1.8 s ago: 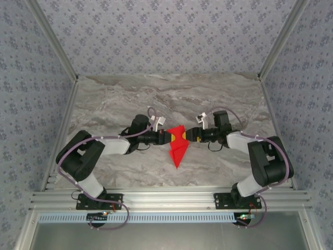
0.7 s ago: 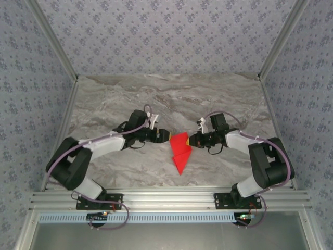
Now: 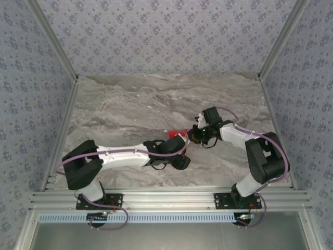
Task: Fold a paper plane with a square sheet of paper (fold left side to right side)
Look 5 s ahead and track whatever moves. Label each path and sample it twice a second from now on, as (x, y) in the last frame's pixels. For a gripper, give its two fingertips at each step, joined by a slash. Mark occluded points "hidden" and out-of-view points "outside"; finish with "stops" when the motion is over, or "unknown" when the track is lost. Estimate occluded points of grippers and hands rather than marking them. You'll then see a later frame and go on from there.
red paper sheet: (178, 145) (177, 145) (178, 145) (178, 145) (178, 144) (180, 142) (185, 141) (184, 133) (181, 128) (175, 132) (169, 135)
robot's left gripper: (177, 155)/(186, 161) (175, 155)/(184, 161) (177, 156)/(182, 160) (177, 157)/(180, 159) (178, 156)/(180, 158) (175, 153)/(177, 153) (181, 151)/(183, 151) (181, 152)/(182, 152) (172, 135)/(172, 135) (154, 136)/(154, 136) (160, 145)/(160, 145)
robot's right gripper: (185, 140)/(185, 140) (185, 141)/(185, 141) (185, 141)/(185, 141) (185, 141)/(186, 141) (188, 129)/(195, 133) (193, 137)/(203, 140) (186, 141)/(195, 142) (187, 142)/(196, 143) (198, 134)/(210, 136) (209, 139)/(222, 142) (213, 140)/(226, 144)

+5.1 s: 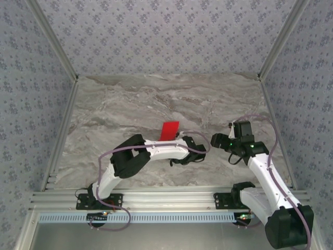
robot's left gripper: (162, 147)/(162, 147) (172, 153)/(172, 153) (175, 151)/(175, 151) (168, 151)/(168, 151) (165, 151)/(165, 151) stops
robot's right gripper: (213, 141)/(226, 145) (205, 142)/(216, 147) (198, 144)/(208, 148) (195, 146)/(205, 149) (191, 149)/(201, 151) (182, 148)/(192, 150) (173, 140)/(181, 143) (165, 138)/(172, 140) stops

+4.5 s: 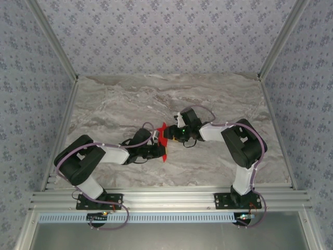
robot's left gripper: (166, 151)/(166, 151) (166, 152)/(167, 152) (163, 151)/(167, 150) (155, 143)/(160, 141) (156, 139)/(160, 137) (158, 137)/(161, 135) stops
robot's right gripper: (163, 136)/(170, 138) (163, 136)/(170, 139) (163, 136)/(170, 139) (163, 136)/(170, 139) (163, 136)/(170, 139) (163, 136)/(170, 139) (163, 136)/(170, 138) (164, 128)/(171, 131) (162, 127)/(169, 130) stops

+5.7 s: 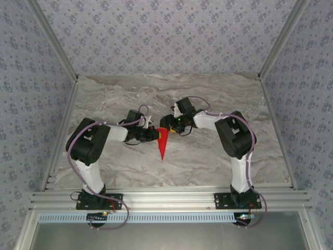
robot's left gripper: (161, 137)/(161, 137) (160, 137)/(160, 137) (160, 137)/(160, 137) (160, 137)/(160, 137) (160, 137)/(160, 137) (159, 136)/(160, 136) (157, 136)/(159, 135) (164, 146)/(166, 145) (163, 148)/(166, 147) (163, 149)/(165, 149) (163, 151)/(165, 150)
robot's right gripper: (160, 127)/(168, 130) (167, 125)/(173, 127) (162, 131)/(165, 132) (163, 132)/(165, 132) (164, 133)/(166, 134) (166, 134)/(167, 134) stops

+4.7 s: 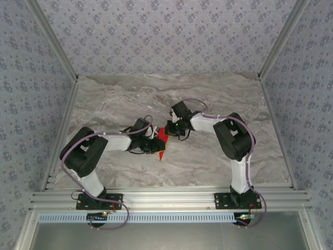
robot's right gripper: (166, 134)/(167, 134) (169, 136)/(169, 136) (163, 139)/(163, 139) (164, 141)/(164, 141) (166, 136)/(166, 136) (170, 127)/(170, 127) (178, 119)/(178, 119) (164, 135)/(164, 135) stops

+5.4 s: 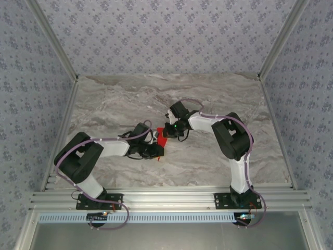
red paper sheet: (161, 140) (161, 140) (161, 140) (161, 140) (161, 140) (162, 139) (163, 139) (163, 140) (164, 142) (174, 139) (185, 144)
robot's left gripper: (162, 156)/(164, 155) (159, 158)/(161, 157) (154, 163)/(155, 163) (164, 149)/(165, 148) (162, 154)/(164, 153) (155, 164)/(157, 163) (145, 147)/(150, 147) (136, 146)/(142, 145) stops
robot's right gripper: (164, 137)/(165, 137) (164, 137)/(164, 137) (164, 137)/(164, 137) (164, 137)/(164, 137) (164, 137)/(164, 137) (164, 137)/(164, 137) (165, 125)/(174, 124) (156, 138)/(168, 136) (168, 140)/(168, 139) (180, 138)/(180, 138) (189, 138)/(198, 138)

